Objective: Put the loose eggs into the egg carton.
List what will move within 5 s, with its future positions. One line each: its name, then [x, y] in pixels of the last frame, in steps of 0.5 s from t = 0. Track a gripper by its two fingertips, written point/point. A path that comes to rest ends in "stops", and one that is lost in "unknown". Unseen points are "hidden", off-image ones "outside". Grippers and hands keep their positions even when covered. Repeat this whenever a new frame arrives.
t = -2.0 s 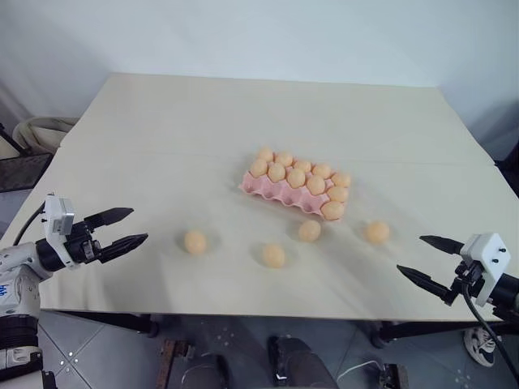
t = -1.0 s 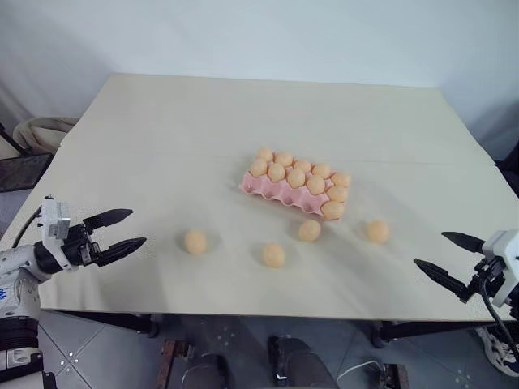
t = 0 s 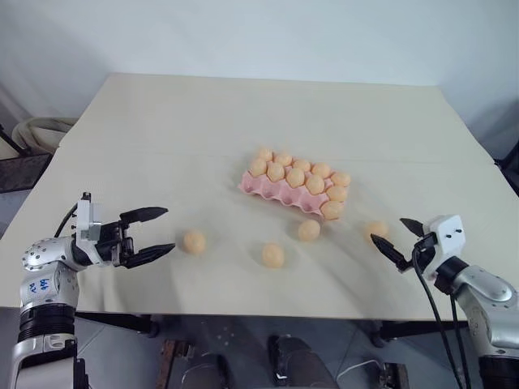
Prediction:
light brown egg: [377, 232] [377, 232] [384, 229] [355, 201] [322, 189] [312, 200] stops
light brown egg: [309, 231] [309, 231] [309, 231] [309, 231] [309, 231] [309, 231] [310, 231] [312, 232] [309, 227] [306, 206] [302, 184]
left gripper: [169, 210]/[176, 245] [170, 199]/[180, 235] [169, 198]/[180, 233] [163, 197]/[177, 230] [162, 197]/[175, 230] [160, 199]/[174, 231] [160, 193]/[175, 226] stops
right gripper: [400, 219]/[371, 234] [387, 219]/[358, 231] [381, 218]/[363, 226] [350, 188]/[334, 200] [322, 175]/[303, 190] [312, 178]/[289, 198] [320, 181]/[296, 205] [349, 215]/[326, 241] [330, 213]/[307, 236] [320, 194]/[299, 215] [311, 175]/[291, 193]

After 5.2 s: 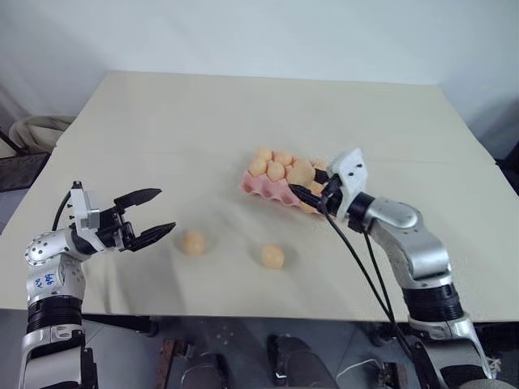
light brown egg: [311, 203] hidden hidden [311, 203] [311, 203] [311, 203] [312, 202] [317, 202] [319, 203] [321, 203] [325, 204]
light brown egg: [301, 176] [289, 186] [288, 191] [289, 194] [289, 194] [289, 194] [291, 194] [296, 195] [298, 195] [301, 196] [304, 196]
light brown egg: [273, 256] [273, 256] [273, 256] [273, 256] [273, 256] [273, 256] [275, 256] [279, 255] [283, 256] [280, 226] [277, 184]
light brown egg: [194, 242] [194, 242] [193, 244] [193, 244] [194, 242] [195, 242] [197, 241] [201, 239] [204, 238] [206, 239] [208, 239]
left gripper: [161, 190]/[176, 223] [157, 194]/[173, 226] [148, 193]/[167, 226] [131, 196]/[156, 227] [124, 204]/[154, 234] [184, 199]/[210, 234] [248, 208]/[270, 241] [271, 230]/[289, 261] [285, 243]/[298, 265] [284, 216]/[294, 230] [278, 173]/[291, 184]
right gripper: [307, 167]/[288, 184] [295, 177]/[276, 196] [309, 180]/[290, 205] [337, 192]/[320, 224] [386, 224]/[371, 258] [404, 226]/[389, 260] [409, 228]/[392, 261] [406, 230]/[388, 263] stops

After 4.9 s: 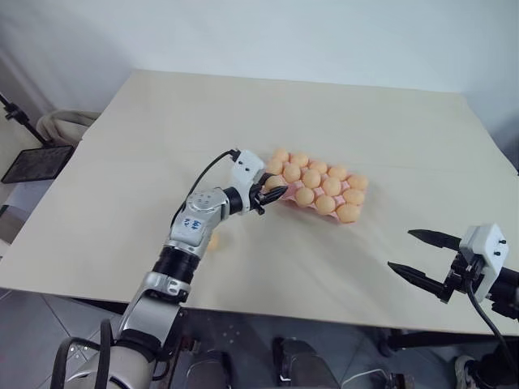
light brown egg: [274, 186] [286, 180] [284, 187] stops
light brown egg: [208, 239] hidden hidden [207, 238] [207, 238] [207, 238] [207, 238] [223, 229] [242, 211] [253, 198] [264, 184]
left gripper: [275, 176]/[288, 186] [286, 164]/[301, 178] [270, 158]/[294, 179] [214, 165]/[243, 184] [187, 190]/[218, 206] [191, 215]/[222, 229] [200, 233]/[229, 246] [218, 220]/[237, 229] [236, 199]/[256, 208] [248, 184]/[272, 194] [260, 169]/[287, 181]
right gripper: [408, 232]/[388, 262] [412, 236]/[391, 266] [411, 232]/[389, 263] [398, 222]/[378, 258] [358, 241]/[348, 281] [353, 256]/[347, 300] [354, 258]/[349, 300] [358, 250]/[349, 290] [362, 245]/[351, 283] [366, 242]/[354, 280] [371, 240]/[356, 277]

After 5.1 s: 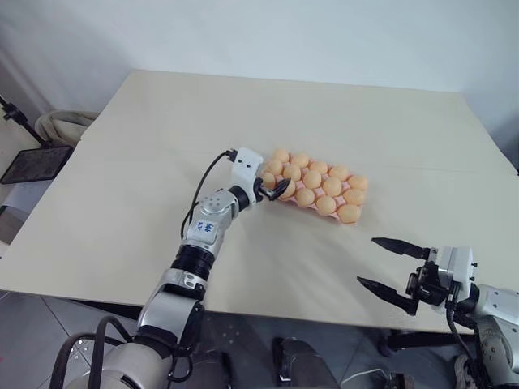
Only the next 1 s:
left gripper: [263, 166]/[290, 178] [231, 196]/[252, 217] [208, 222]/[224, 247]
right gripper: [371, 239]/[357, 276] [379, 224]/[364, 260] [384, 216]/[367, 251]

